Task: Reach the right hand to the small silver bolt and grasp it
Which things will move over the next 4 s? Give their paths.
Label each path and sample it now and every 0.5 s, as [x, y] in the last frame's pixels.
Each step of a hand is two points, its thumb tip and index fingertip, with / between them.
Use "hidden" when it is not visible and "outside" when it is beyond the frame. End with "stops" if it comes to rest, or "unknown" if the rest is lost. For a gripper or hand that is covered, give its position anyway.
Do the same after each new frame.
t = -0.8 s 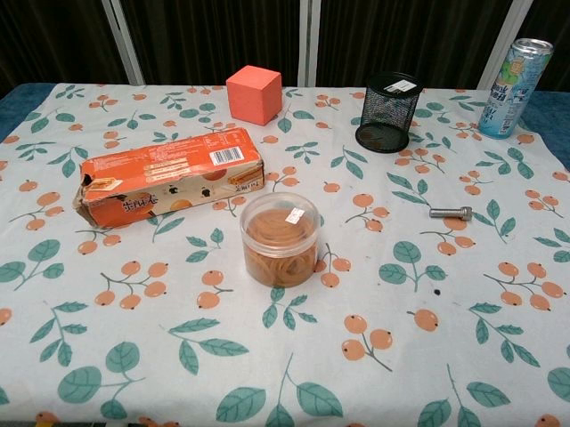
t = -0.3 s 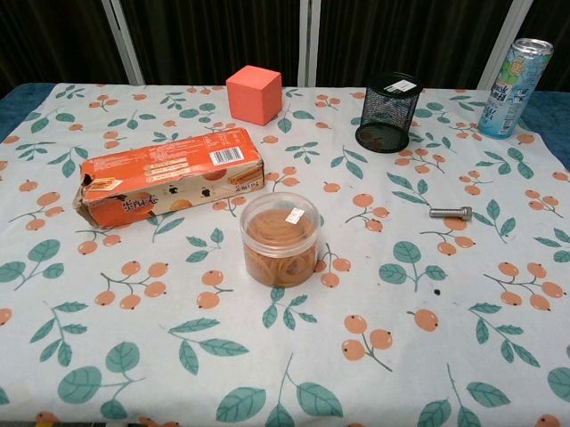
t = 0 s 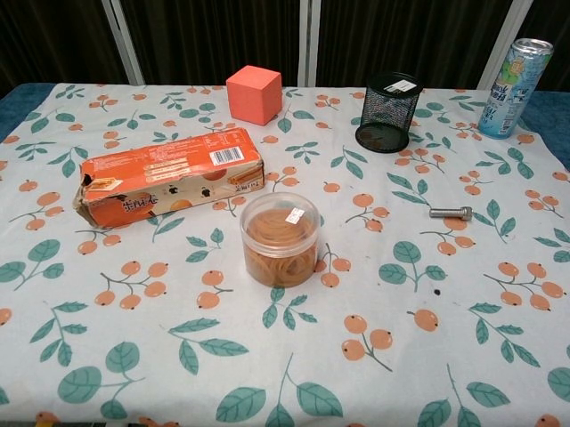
small silver bolt: [451, 213] [451, 213] [451, 213] [446, 208] [442, 193] [437, 196] [435, 206] stops
right robot hand: outside [465, 196]/[444, 173] [449, 212]/[436, 198] [439, 214]/[430, 206] [445, 192]/[434, 185] [445, 191]/[433, 183] [442, 199]/[427, 191] [444, 196]/[426, 189] outside

